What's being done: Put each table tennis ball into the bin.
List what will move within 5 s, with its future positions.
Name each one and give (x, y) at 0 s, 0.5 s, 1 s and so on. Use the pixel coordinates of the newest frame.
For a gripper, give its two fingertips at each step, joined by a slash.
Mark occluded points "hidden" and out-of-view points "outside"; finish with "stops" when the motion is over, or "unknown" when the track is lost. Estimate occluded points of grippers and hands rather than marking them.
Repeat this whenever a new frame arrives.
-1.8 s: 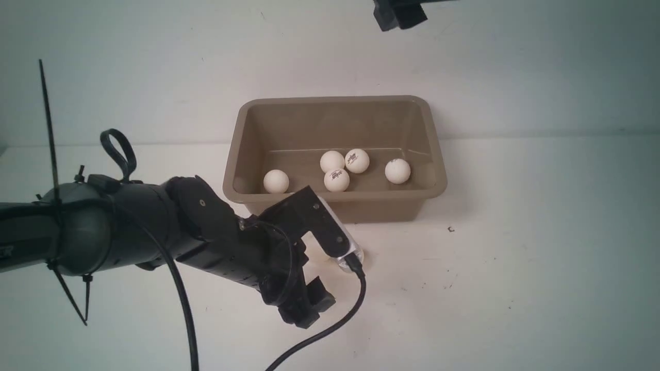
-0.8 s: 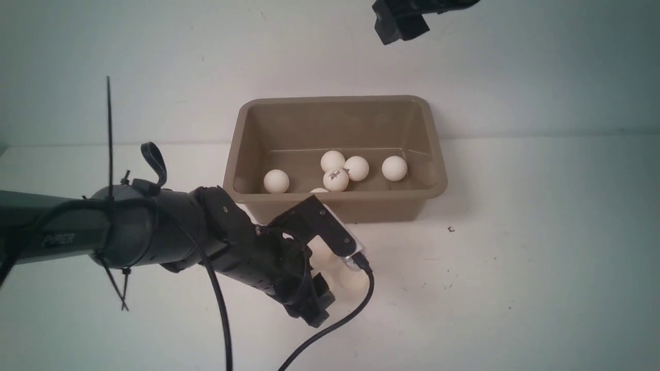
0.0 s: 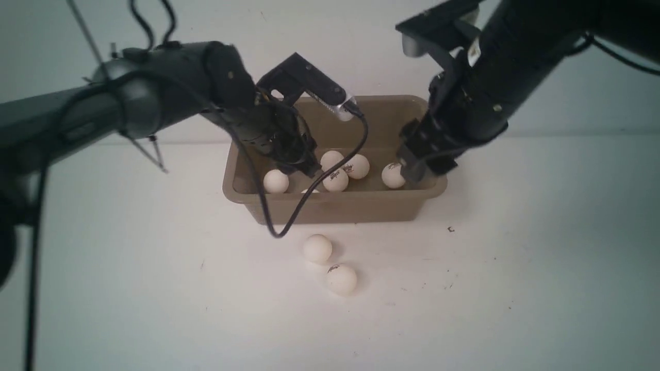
white table tennis ball: hidden (304, 174) (308, 168) (311, 162) (315, 157) (314, 162) (314, 169) (312, 176) (311, 181) (311, 182) (305, 184)
white table tennis ball: (341, 279) (331, 282) (332, 285) (333, 287) (334, 290) (334, 290) (334, 291) (332, 287) hidden hidden hidden
robot's left gripper: (295, 132)/(315, 151) (227, 86)/(247, 97) (107, 45)/(108, 45) (83, 122)/(83, 122) (49, 104)/(49, 104) (54, 126)/(54, 126) (59, 137)/(59, 137) (62, 142)/(62, 142) (67, 151)/(67, 151) (76, 166)/(76, 167) (123, 203)/(133, 209)
robot's right gripper: (441, 176)/(472, 151) (442, 160)/(475, 135) (377, 219)/(403, 201) (333, 277)/(355, 254) (332, 297)/(357, 271) (320, 287)/(346, 261) (313, 296)/(338, 269) (320, 296)/(341, 271) (280, 253)/(298, 229) (338, 139)/(358, 121) (336, 132)/(367, 109)

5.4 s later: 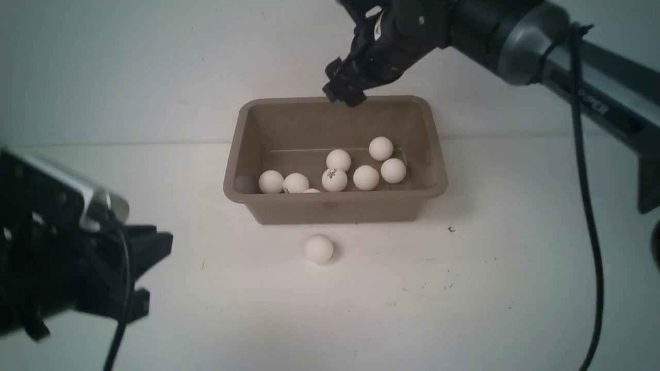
white table tennis ball: (296, 185) (303, 181) (308, 177) stops
white table tennis ball: (381, 148) (374, 150) (366, 151) stops
white table tennis ball: (319, 248) (319, 248) (319, 248) (319, 248) (319, 248) (322, 250) (325, 251) (325, 218) (323, 177) (324, 140) (335, 123)
robot's left gripper: (159, 248)/(170, 254) (218, 295)/(227, 305) (262, 257)/(284, 283) (288, 244)/(306, 270) (302, 247)/(317, 275) (307, 245)/(322, 273) (311, 245)/(324, 269) (341, 264)/(352, 282) (339, 232)/(352, 250) (322, 134)/(338, 154) (325, 127)/(342, 143)
robot's right gripper: (341, 82)/(377, 57) (350, 49)/(389, 23) (356, 64)/(394, 37) (356, 65)/(393, 37) (356, 66)/(393, 38) (356, 66)/(393, 38) (356, 66)/(393, 38) (357, 65)/(392, 39) (365, 62)/(398, 36) (372, 62)/(405, 34) (375, 65)/(407, 37)

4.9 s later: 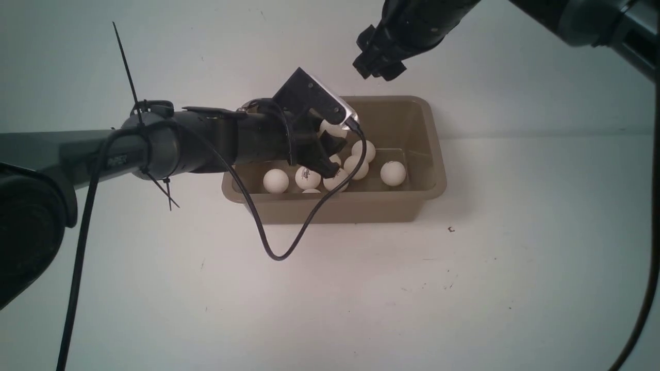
white table tennis ball: (335, 123) hidden hidden hidden hidden hidden (358, 199) stops
robot's left gripper: (326, 128)/(342, 144) (323, 124)/(346, 144) (279, 37)/(280, 37) (129, 79)/(129, 79) (99, 182)/(99, 182) (93, 235)/(93, 235) (93, 235)/(93, 235) (33, 241)/(33, 241) outside outside outside
robot's right gripper: (375, 65)/(407, 37) (375, 65)/(407, 37) outside outside outside outside outside stops

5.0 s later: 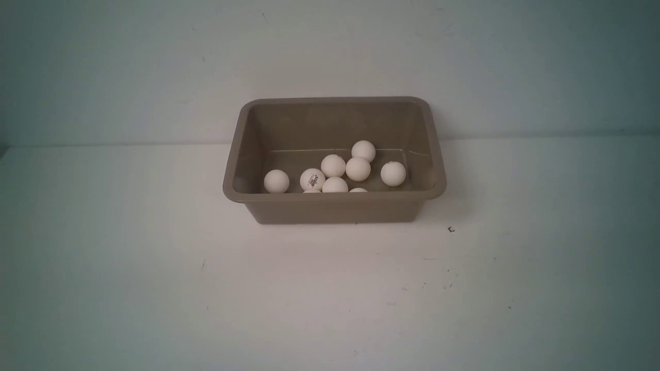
robot's left gripper: outside outside (10, 348)/(10, 348) outside stops

